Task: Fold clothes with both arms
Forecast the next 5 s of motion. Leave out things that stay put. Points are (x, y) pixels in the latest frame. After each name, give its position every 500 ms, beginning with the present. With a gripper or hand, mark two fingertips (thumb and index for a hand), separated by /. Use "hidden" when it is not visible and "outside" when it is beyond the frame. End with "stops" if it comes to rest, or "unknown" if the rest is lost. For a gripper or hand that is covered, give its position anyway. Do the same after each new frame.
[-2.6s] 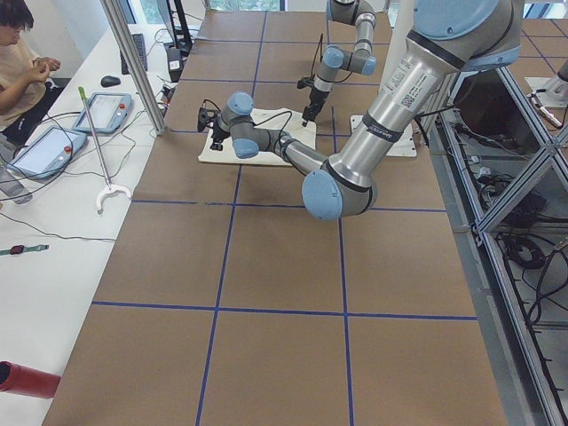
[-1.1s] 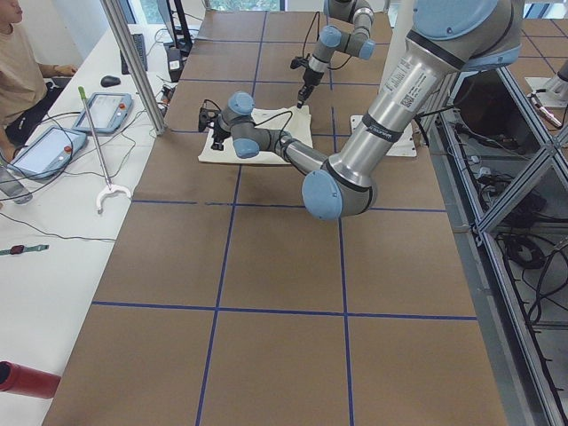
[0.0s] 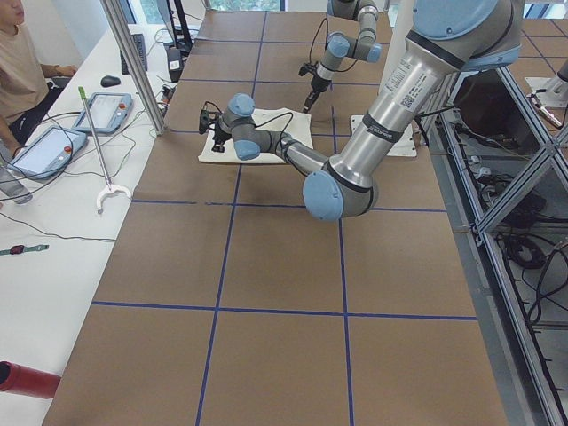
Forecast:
robot's left gripper: (214, 150)/(215, 140) (214, 151)/(215, 141) (214, 152)/(215, 142) (214, 152)/(215, 142) (214, 152)/(215, 142) (215, 151)/(216, 141) (227, 152)/(227, 141) (280, 151)/(276, 139) (321, 154)/(315, 143) (324, 158)/(318, 148) (323, 162)/(318, 152)

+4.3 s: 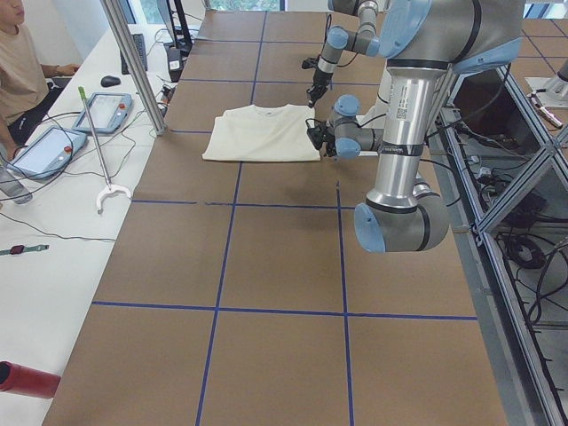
robot's left gripper: (325, 155)/(319, 145) (324, 161)/(318, 151) (323, 161)/(318, 153) (315, 155)/(315, 154) (316, 146)/(316, 146) (329, 139)/(329, 138) (323, 123)/(323, 122) (281, 122)/(281, 122) (251, 132)/(251, 132) (233, 140)/(233, 140) (224, 142)/(223, 138)
robot's right gripper: (310, 108)/(311, 108) (310, 108)/(311, 108) (310, 108)/(311, 108) (310, 108)/(311, 108) (310, 107)/(310, 107) (314, 99)/(315, 99) (313, 87)/(313, 87) (276, 84)/(276, 84) (252, 93)/(252, 93) (242, 99)/(242, 99) (238, 103)/(239, 102)

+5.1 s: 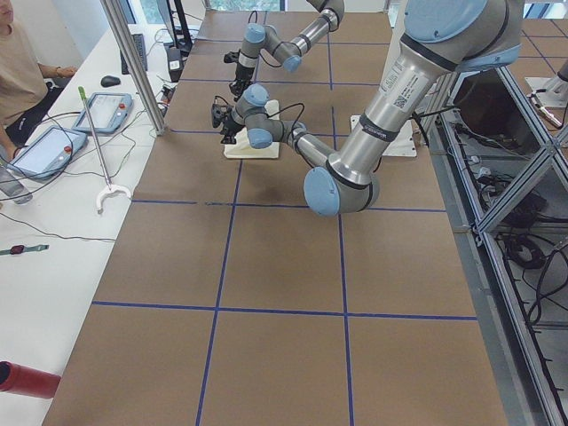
cream shirt: (253, 131) (253, 131) (254, 131) (254, 131) (256, 132) (258, 132) (260, 132) (261, 133) stops
robot's left gripper: (223, 143)/(222, 135) (226, 150)/(226, 143) (251, 149)/(251, 149) (269, 151)/(269, 151) (278, 157)/(278, 157) (285, 147)/(285, 147) (295, 146)/(295, 146) (293, 138)/(293, 138) (282, 140)/(282, 140) (284, 151)/(284, 151) (288, 159)/(288, 159)
robot's right gripper: (236, 103)/(238, 102) (229, 101)/(239, 98) (228, 100)/(240, 96) (227, 100)/(240, 96) (227, 99)/(239, 96) (227, 99)/(239, 96) (227, 99)/(240, 96) (226, 97)/(239, 94) (228, 85)/(240, 82) stops

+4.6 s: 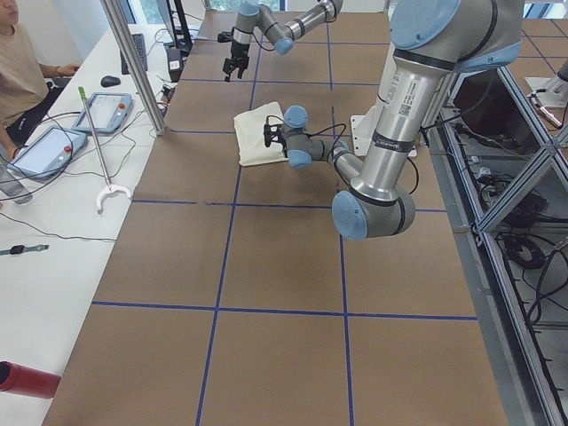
hand on the left: (20, 151)/(16, 160) (20, 151)/(16, 160) (20, 151)/(16, 160) (20, 151)/(16, 160) (20, 151)/(16, 160) (20, 151)/(16, 160) (22, 147)/(18, 156) (26, 141)/(20, 151) (29, 134)/(23, 145) (37, 113)/(36, 122) (46, 93)/(49, 100)
robot's left gripper: (285, 152)/(285, 152) (288, 162)/(288, 162) (283, 178)/(283, 178) (254, 205)/(254, 205) (220, 236)/(220, 236) (224, 253)/(226, 247) (234, 271)/(244, 243) (241, 276)/(247, 246) (247, 285)/(258, 256) (232, 288)/(243, 258) (229, 305)/(239, 274)
robot's right gripper: (228, 83)/(239, 80) (228, 83)/(239, 80) (227, 80)/(239, 76) (230, 51)/(239, 48) (235, 26)/(241, 21) (256, 14)/(257, 6) (266, 15)/(266, 7) (266, 17)/(267, 9) (270, 18)/(271, 10) (274, 17)/(276, 9) (274, 15)/(277, 8)

